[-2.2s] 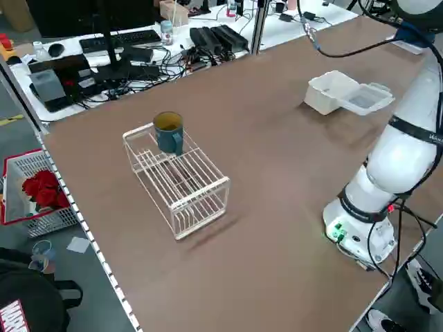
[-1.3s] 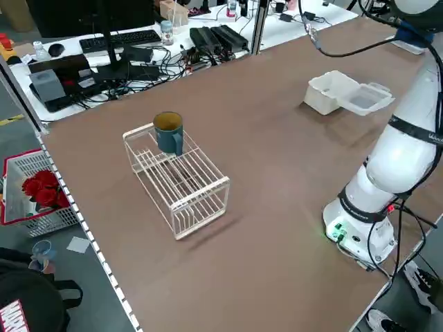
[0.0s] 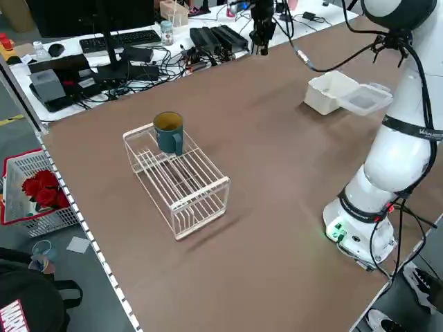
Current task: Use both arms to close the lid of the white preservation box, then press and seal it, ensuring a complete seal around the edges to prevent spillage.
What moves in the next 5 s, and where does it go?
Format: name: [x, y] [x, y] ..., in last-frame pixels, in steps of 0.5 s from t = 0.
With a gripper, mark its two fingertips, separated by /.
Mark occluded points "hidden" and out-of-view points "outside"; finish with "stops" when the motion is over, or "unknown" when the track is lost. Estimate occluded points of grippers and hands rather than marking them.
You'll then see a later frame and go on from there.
translucent white box lid: [365, 98] [365, 98] [365, 99] [365, 99] [364, 100] [363, 100] [363, 100] [363, 100] [363, 90] [363, 81] [363, 72]
robot's left gripper: [265, 54]/[265, 55] [267, 68]/[267, 68] [271, 73]/[270, 73] [271, 73]/[271, 73] [270, 73]/[270, 73] [268, 71]/[268, 71] [265, 70]/[265, 70] [265, 69]/[265, 69] [264, 67]/[264, 67] stops
robot's right gripper: [398, 67]/[375, 62] [403, 89]/[380, 84] [399, 101]/[377, 96] [393, 105]/[375, 101] [386, 105]/[375, 102] [383, 104]/[375, 101] [380, 103]/[379, 103] [380, 100]/[379, 100] [380, 95]/[379, 95] [379, 82]/[378, 82] [362, 56]/[361, 56]

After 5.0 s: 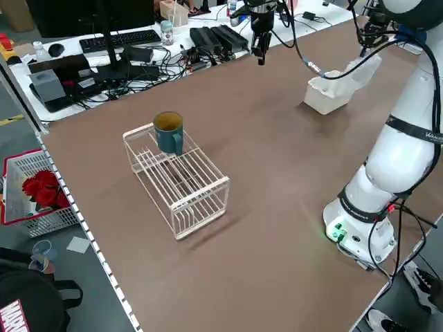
translucent white box lid: [363, 72] [351, 70] [342, 72] [337, 75] [336, 77] [335, 78] [335, 80] stops
robot's left gripper: [262, 64]/[262, 64] [262, 63]/[262, 63] [261, 63]/[261, 63] [263, 62]/[263, 62] [279, 64]/[279, 64] [293, 72]/[293, 72] [305, 80]/[305, 80] [314, 86]/[314, 86] [314, 90]/[314, 90] stops
robot's right gripper: [362, 56]/[361, 56] [348, 54]/[347, 54] [337, 54]/[336, 53] [339, 43]/[330, 40] [343, 48]/[336, 45] [339, 61]/[339, 61] [330, 69]/[330, 69] [330, 70]/[330, 70] stops

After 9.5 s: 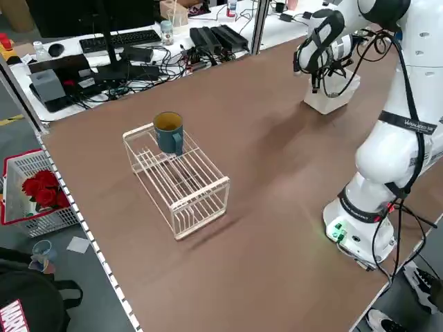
robot's left gripper: [314, 92]/[314, 92] [316, 92]/[316, 92] [317, 92]/[317, 93] [318, 74]/[318, 74] [333, 63]/[333, 63] [341, 70]/[341, 70] stops
robot's right gripper: [329, 75]/[329, 75] [329, 75]/[329, 75] [328, 70]/[328, 70] [339, 52]/[339, 52] [347, 50]/[347, 50] [352, 61]/[352, 61] [352, 70]/[351, 69] [350, 74]/[350, 74] stops

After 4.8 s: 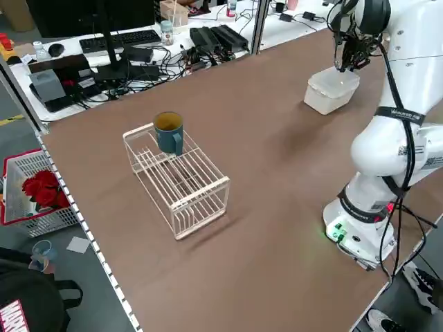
robot's left gripper: [342, 72]/[342, 72] [341, 71]/[342, 72] [341, 71]/[341, 72] [341, 71]/[341, 71] [341, 71]/[341, 71] [341, 71]/[341, 71] [340, 71]/[341, 71] [333, 70]/[333, 70] [322, 69]/[322, 69] [327, 78]/[327, 78] [328, 80]/[328, 80]
robot's right gripper: [349, 76]/[349, 76] [348, 77]/[348, 77] [348, 77]/[348, 77] [348, 77]/[348, 77] [348, 77]/[348, 77] [348, 77]/[348, 77] [347, 78]/[347, 78] [348, 73]/[347, 73] [350, 51]/[350, 51] [339, 35]/[339, 35] [326, 44]/[326, 44]

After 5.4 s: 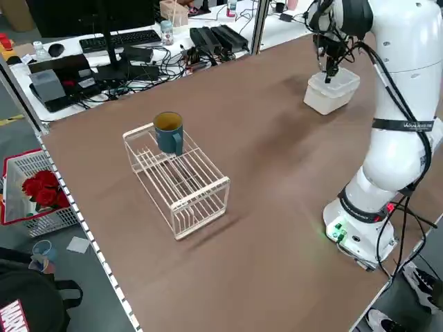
robot's left gripper: [327, 82]/[327, 82] [327, 82]/[327, 82] [326, 82]/[326, 82] [325, 82]/[325, 82] [325, 81]/[325, 82] [325, 81]/[325, 82] [325, 81]/[325, 81] [325, 81]/[325, 81] [324, 81]/[324, 81] [320, 78]/[320, 79] [315, 67]/[315, 67]
robot's right gripper: [321, 57]/[321, 57] [320, 67]/[320, 67] [317, 76]/[317, 76] [317, 75]/[317, 75] [318, 75]/[317, 75] [318, 75]/[318, 75] [318, 75]/[318, 75] [318, 76]/[318, 76] [318, 77]/[318, 77] [319, 77]/[318, 77] [319, 66]/[319, 66]

